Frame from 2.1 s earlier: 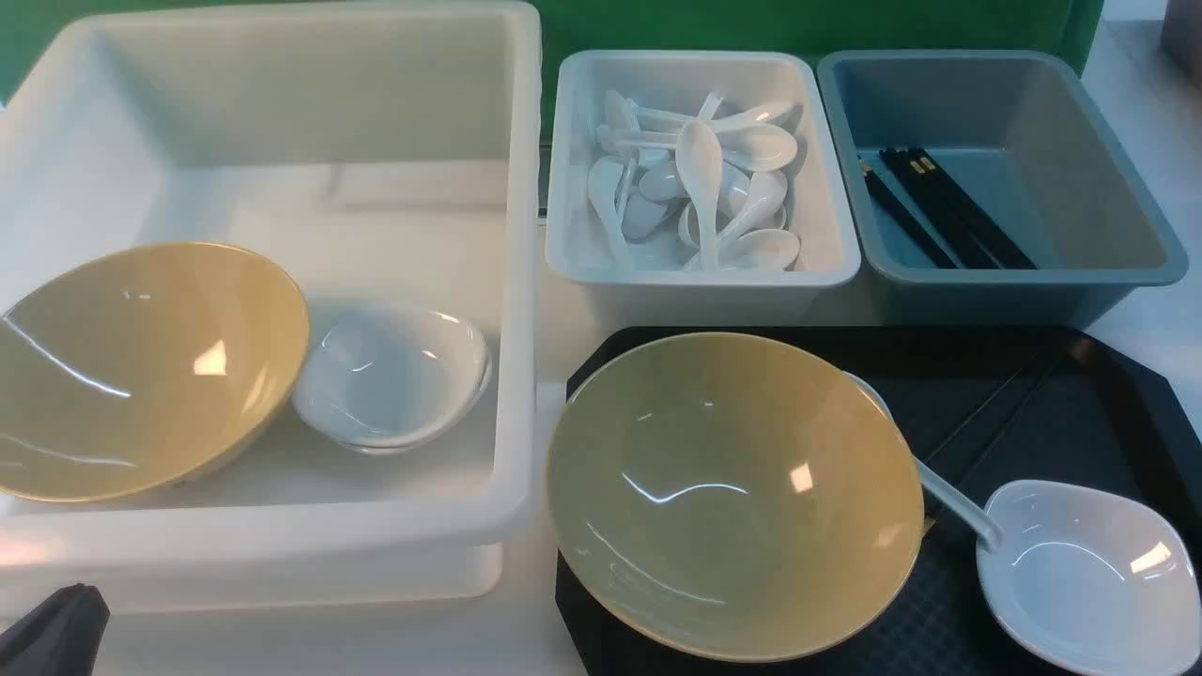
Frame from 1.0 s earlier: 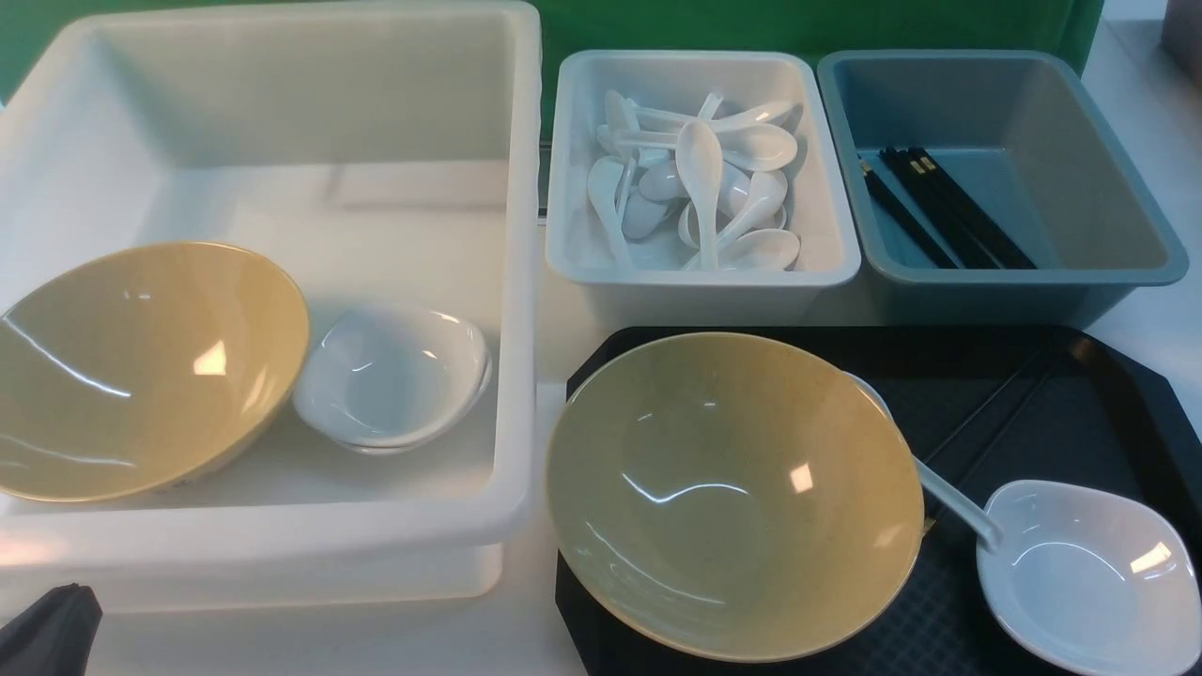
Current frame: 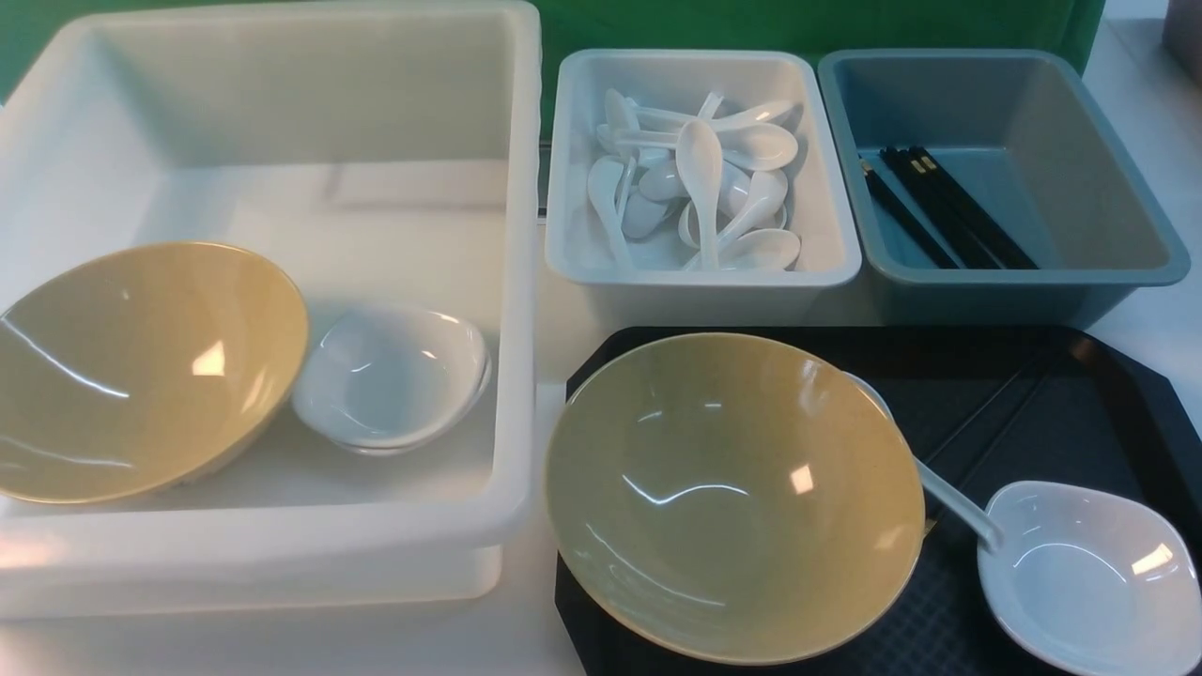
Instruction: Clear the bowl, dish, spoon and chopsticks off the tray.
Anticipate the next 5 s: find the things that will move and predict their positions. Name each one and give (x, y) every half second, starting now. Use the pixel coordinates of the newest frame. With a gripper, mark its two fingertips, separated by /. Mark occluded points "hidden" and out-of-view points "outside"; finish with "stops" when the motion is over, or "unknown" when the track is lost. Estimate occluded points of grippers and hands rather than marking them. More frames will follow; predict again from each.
large tan bowl: (734, 498) (734, 498) (734, 498) (734, 498) (734, 498) (770, 525) (785, 434) (470, 171) (241, 237) (135, 357) (135, 357)
robot's left gripper: outside outside (569, 583)/(569, 583) (672, 353)/(678, 358) (602, 321)/(644, 382) (655, 412)/(677, 441) (699, 342)/(701, 343) (369, 9)/(371, 9) outside outside (131, 254)/(132, 254)
robot's right gripper: outside outside (1200, 562)/outside (1200, 541)/outside (1195, 542)/(1200, 539) (1195, 542)/(1200, 539) (1194, 542)/(1200, 539) (1194, 542)/(1200, 539) (1195, 534)/outside (1194, 535)/outside (1018, 482)/(1057, 463)

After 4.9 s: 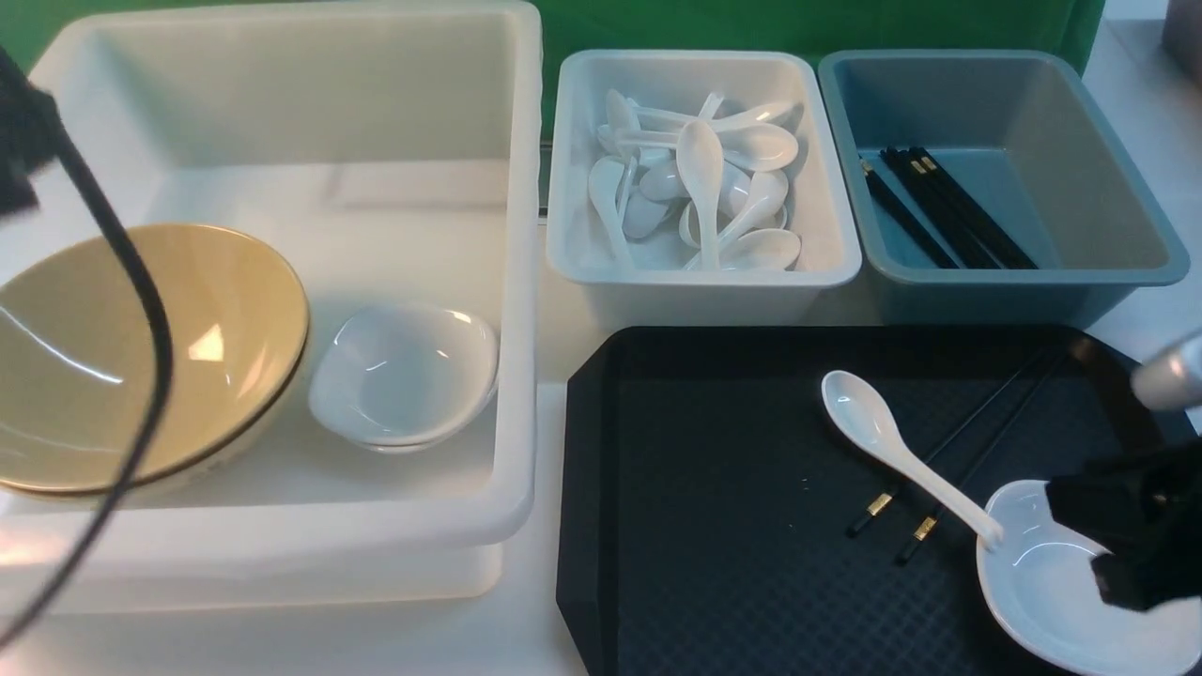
white soup spoon: (907, 456) (907, 456) (888, 397) (766, 256) (707, 196) stops
small white dish: (1091, 578) (1091, 578) (1091, 578) (1091, 578) (1091, 578) (1081, 547) (1064, 494) (1046, 442) (853, 382) (567, 371) (396, 367)
robot's left gripper: (48, 129)/(52, 128) (250, 584)/(250, 584) (236, 558)/(237, 558) (223, 533)/(224, 533) (235, 561)/(235, 561) (226, 537)/(226, 537) (224, 536)/(224, 536) (225, 537)/(225, 538) (223, 533)/(224, 533) (232, 552)/(233, 553) (237, 565)/(238, 566)
robot's right gripper: (1064, 508)/(1099, 491) (918, 487)/(955, 467) (904, 479)/(920, 469) (766, 136)/(785, 124) (913, 216)/(949, 207) (1125, 597)/(1178, 595) (1146, 624)/outside (1119, 555)/(1141, 557) (747, 153)/(756, 148) (453, 223)/(462, 216) (539, 173)/(597, 128)

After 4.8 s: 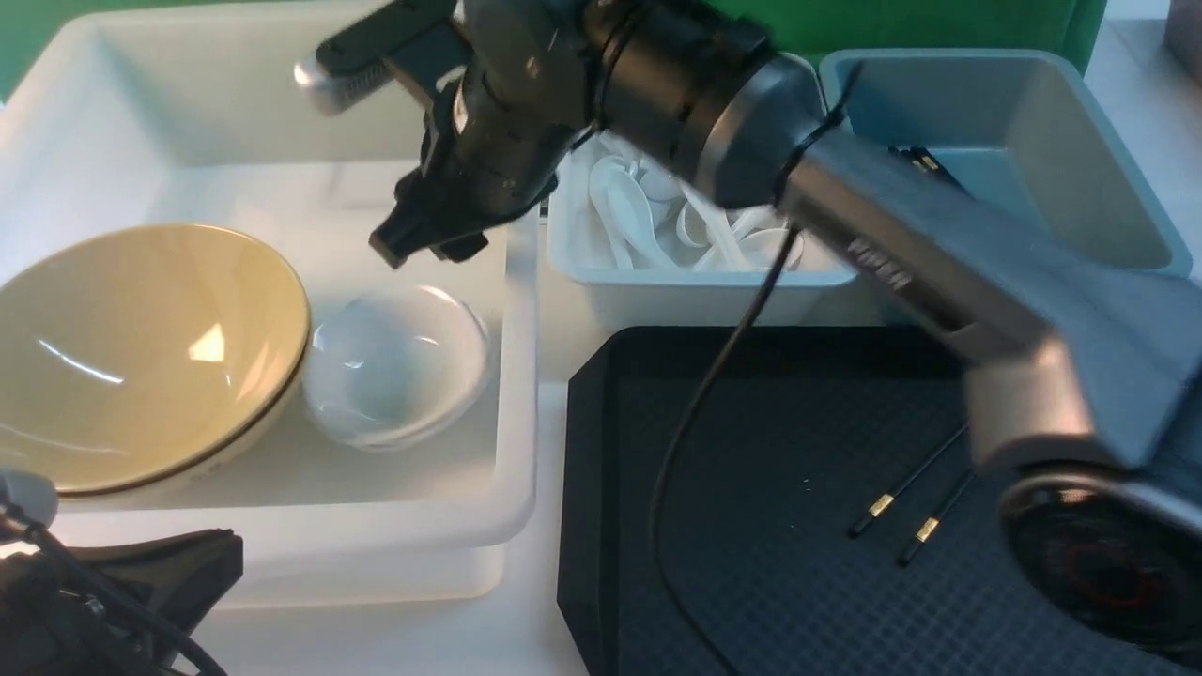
black chopstick with gold band: (945, 445) (945, 445) (945, 445) (945, 445) (957, 450) (1007, 486) (1035, 509) (1003, 525) (1004, 425) (975, 38) (901, 214)
black chopstick with gold band: (979, 462) (979, 462) (979, 462) (980, 463) (980, 464) (1020, 491) (1046, 509) (1013, 522) (1014, 421) (986, 38) (915, 218)
robot's left gripper: (232, 553)/(233, 554) (240, 552)/(241, 552) (242, 554)/(243, 554) (243, 557)/(244, 557) (242, 552)/(242, 552) (243, 556)/(244, 556) (245, 559)/(246, 560) (245, 559)/(246, 560) (246, 564)/(247, 565) (239, 549)/(240, 549) (251, 574)/(252, 574)
robot's right gripper: (439, 240)/(485, 209) (863, 286)/(875, 278) (860, 437)/(863, 435) (942, 470)/(946, 468) (866, 454)/(870, 452) (1017, 502)/(1022, 500) (1038, 470)/(1103, 474) (990, 518)/(1007, 514) (1025, 487)/(1042, 479) (965, 30)/(986, 23) outside

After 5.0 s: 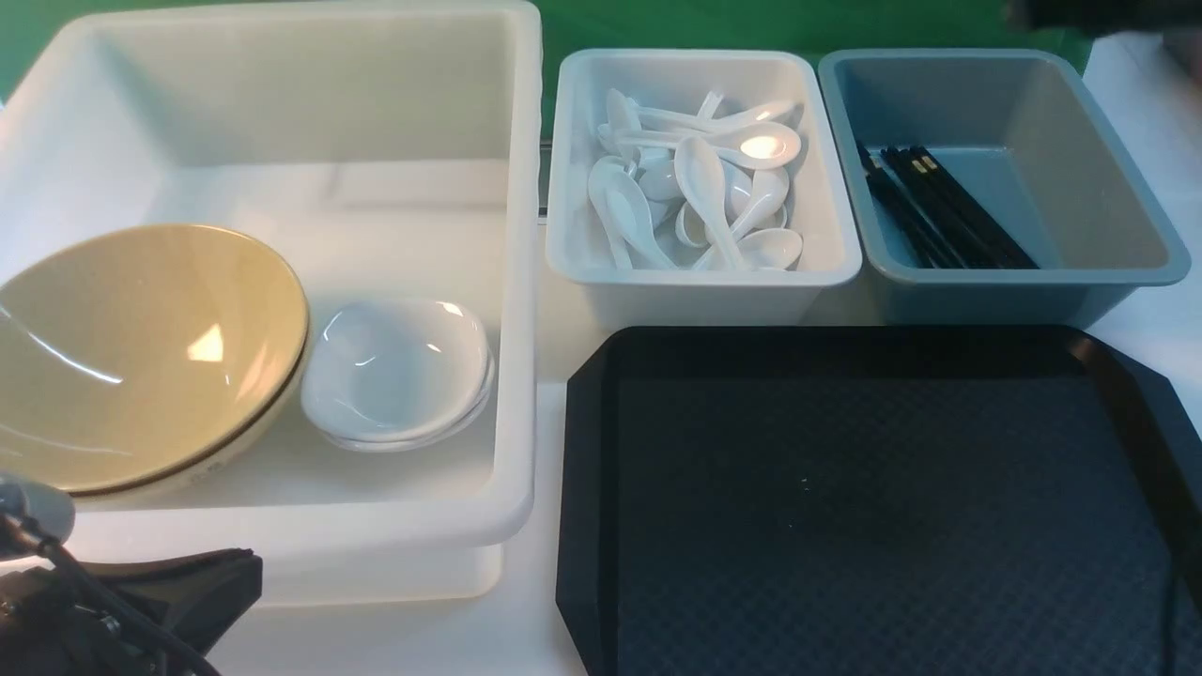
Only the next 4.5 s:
robot's left gripper: (251, 574)/(252, 574) (251, 575)/(252, 575) (252, 577)/(252, 577) (253, 581)/(254, 581) (253, 581)/(254, 581) (123, 554)/(124, 554) (104, 614)/(105, 614) (85, 612)/(86, 612) stops

